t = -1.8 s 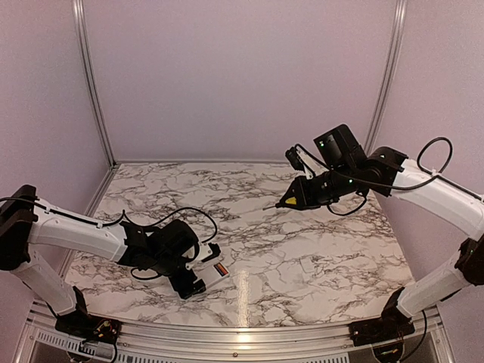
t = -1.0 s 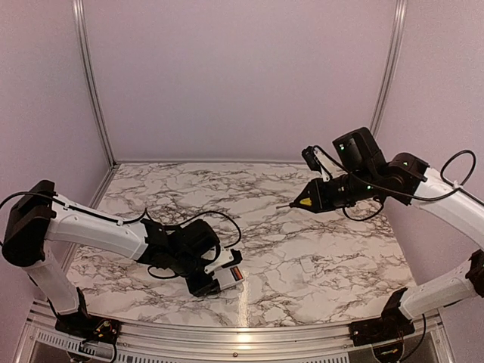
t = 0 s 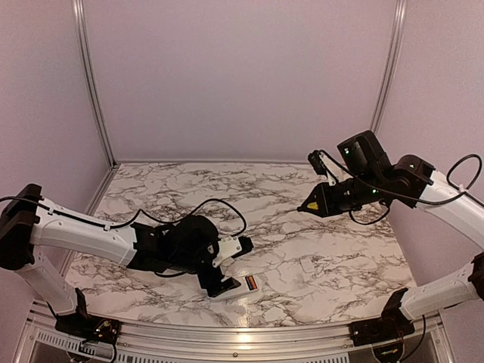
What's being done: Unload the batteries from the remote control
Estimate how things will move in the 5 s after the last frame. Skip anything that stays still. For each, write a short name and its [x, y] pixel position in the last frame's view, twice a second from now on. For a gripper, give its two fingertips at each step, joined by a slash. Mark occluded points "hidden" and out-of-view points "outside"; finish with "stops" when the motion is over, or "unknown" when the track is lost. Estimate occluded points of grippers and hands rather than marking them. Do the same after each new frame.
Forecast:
white remote control: [234, 288] [234, 288] [234, 288] [234, 288] [234, 288] [234, 288] [233, 286] [227, 273] [219, 260] [215, 265] [214, 269]
yellow-handled screwdriver: [306, 207] [302, 201] [307, 205] [307, 205] [307, 205] [308, 205] [308, 203] [305, 191] [293, 195] [267, 223] [261, 242]
robot's left gripper: [227, 255]/[239, 285] [214, 244]/[232, 272] [212, 268]/[222, 298] [218, 274]/[227, 304] [226, 274]/[232, 302] [232, 280]/[235, 300] [233, 280]/[234, 297] [227, 259]/[229, 278] [219, 251]/[219, 271] [215, 257]/[212, 277] [215, 258]/[212, 279]
robot's right gripper: [303, 207]/[306, 206] [299, 201]/[302, 200] [304, 204]/[308, 204] [304, 203]/[308, 203] [305, 203]/[308, 203] [305, 203]/[308, 203] [305, 202]/[309, 202] [303, 190]/[306, 189] [290, 194]/[293, 191] [258, 234]/[259, 230] [258, 246]/[260, 242]

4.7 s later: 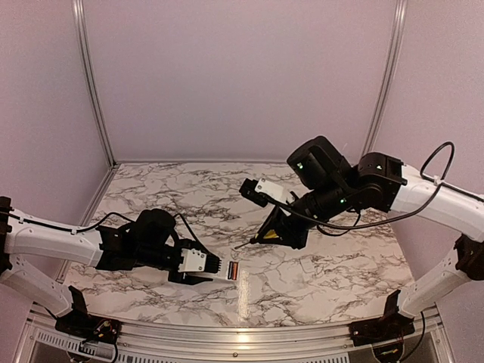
white remote control: [213, 268] [214, 269] [217, 270] [217, 271] [218, 272] [217, 273] [217, 275] [217, 277] [217, 280] [216, 282] [214, 284]
yellow-handled screwdriver: [259, 238] [262, 246] [259, 250] [258, 252] [256, 254] [255, 256] [255, 258] [254, 261] [254, 264] [255, 267] [255, 269]
robot's left gripper: [214, 258]/[212, 279] [215, 259]/[213, 280] [218, 259]/[215, 280] [219, 261]/[216, 282] [219, 262]/[216, 283] [219, 262]/[216, 283] [218, 264]/[215, 285] [219, 268]/[215, 288] [219, 269]/[215, 289] [218, 272]/[214, 291] [216, 272]/[212, 292]
robot's right gripper: [258, 240]/[259, 236] [260, 249]/[261, 245] [257, 253]/[259, 249] [255, 254]/[257, 250] [252, 257]/[254, 253] [252, 258]/[253, 254] [253, 259]/[255, 255] [253, 263]/[254, 258] [253, 265]/[254, 261] [253, 269]/[255, 265] [253, 271]/[255, 267]

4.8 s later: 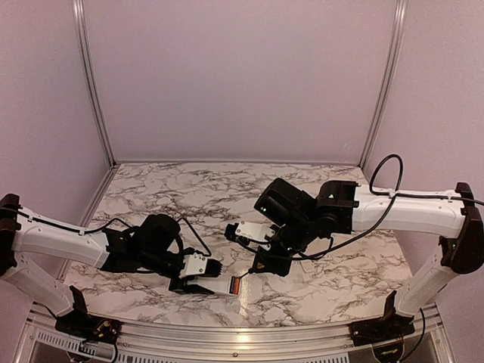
white remote control: [215, 284] [213, 285] [212, 287] [213, 285] [214, 284] [213, 285] [212, 287] [212, 285] [213, 279] [212, 273] [211, 272]
yellow-handled screwdriver: [256, 268] [254, 270] [252, 272] [251, 271] [251, 269] [248, 277] [245, 284] [244, 282] [243, 277] stops
robot's left gripper: [217, 272]/[213, 292] [215, 274]/[211, 294] [214, 275]/[210, 295] [214, 276]/[210, 295] [216, 274]/[213, 292] [216, 278]/[212, 296] [214, 277]/[210, 295] [214, 273]/[210, 291] [214, 268]/[212, 286] [212, 266]/[214, 283] [210, 264]/[213, 280]
robot's right gripper: [254, 270]/[255, 266] [252, 273]/[253, 269] [250, 275]/[251, 271] [248, 275]/[250, 271] [249, 271]/[250, 267] [248, 278]/[249, 274] [240, 289]/[241, 286] [241, 285]/[241, 282] [241, 280]/[242, 276] stops

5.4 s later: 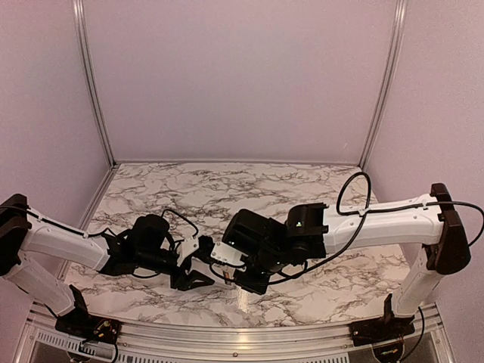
white remote control: [209, 272] [204, 283] [204, 281] [205, 276] [207, 272] [208, 270] [210, 284] [213, 290] stops
yellow-handled screwdriver: [240, 279] [235, 287] [235, 289] [237, 290] hidden hidden hidden hidden hidden hidden [299, 213]
robot's left gripper: [211, 265]/[213, 282] [205, 276]/[207, 292] [205, 275]/[207, 291] [205, 272]/[208, 286] [206, 267]/[210, 281] [206, 266]/[210, 280] [211, 280]/[212, 295] [213, 282]/[212, 298] [208, 278]/[206, 308] [209, 239]/[217, 270] [193, 198]/[213, 214]
robot's right gripper: [237, 282]/[239, 278] [232, 291]/[234, 286] [233, 289]/[234, 285] [234, 285]/[236, 281] [236, 280]/[238, 276] [236, 278]/[239, 274] [250, 255]/[253, 251] [258, 249]/[261, 245] [265, 252]/[268, 249] [278, 244]/[282, 241] [295, 214]/[299, 212]

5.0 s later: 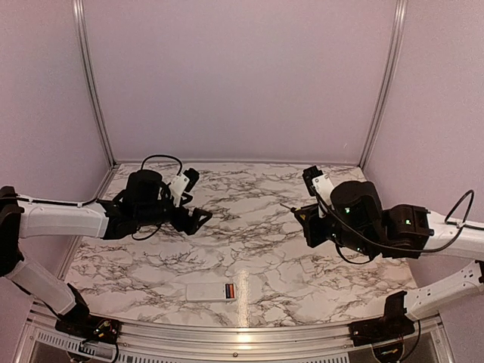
white remote control: [211, 292] [211, 292] [211, 292] [212, 291] [225, 290] [225, 290] [225, 290] [223, 290] [220, 286] [220, 290] [221, 291]
yellow-handled screwdriver: [299, 213] [293, 233] [292, 241] [299, 242] [308, 243] [306, 245] [298, 249] [289, 252] [268, 280] [258, 286] [255, 288]
robot's left gripper: [192, 199]/[212, 216] [204, 254]/[209, 285] [210, 273]/[211, 304] [220, 283]/[220, 301] [234, 283]/[234, 302] [230, 280]/[232, 310] [230, 279]/[233, 301] [229, 282]/[230, 300] [226, 276]/[226, 294] [226, 283]/[226, 301] [227, 283]/[228, 301]
robot's right gripper: [296, 213]/[300, 211] [289, 231]/[293, 228] [290, 241]/[293, 238] [297, 241]/[300, 238] [307, 242]/[310, 239] [305, 244]/[308, 241] [296, 248]/[299, 245] [287, 251]/[290, 248] [266, 285]/[267, 280] [255, 290]/[255, 285] [252, 294]/[253, 289]

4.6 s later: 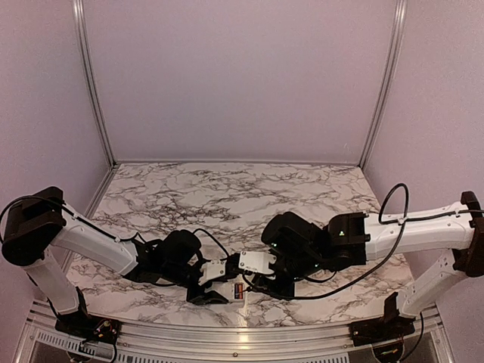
white remote control: [220, 291] [221, 291] [221, 291] [220, 291] [220, 288] [224, 281] [227, 275] [228, 270] [230, 270] [233, 304] [233, 294]
robot's left gripper: [226, 283]/[226, 301] [228, 283]/[228, 301] [228, 284]/[228, 301] [226, 285]/[227, 301] [225, 283]/[226, 300] [226, 277]/[230, 292] [231, 272]/[236, 285] [231, 269]/[236, 282] [232, 260]/[238, 273] [239, 302]/[237, 315] [239, 294]/[236, 309]
robot's right gripper: [253, 290]/[254, 285] [252, 294]/[253, 289] [253, 293]/[253, 289] [252, 294]/[253, 290] [251, 294]/[252, 289] [252, 287]/[254, 283] [256, 281]/[257, 277] [253, 277]/[255, 272] [253, 266]/[255, 261] [273, 194]/[277, 191] [299, 222]/[302, 219]

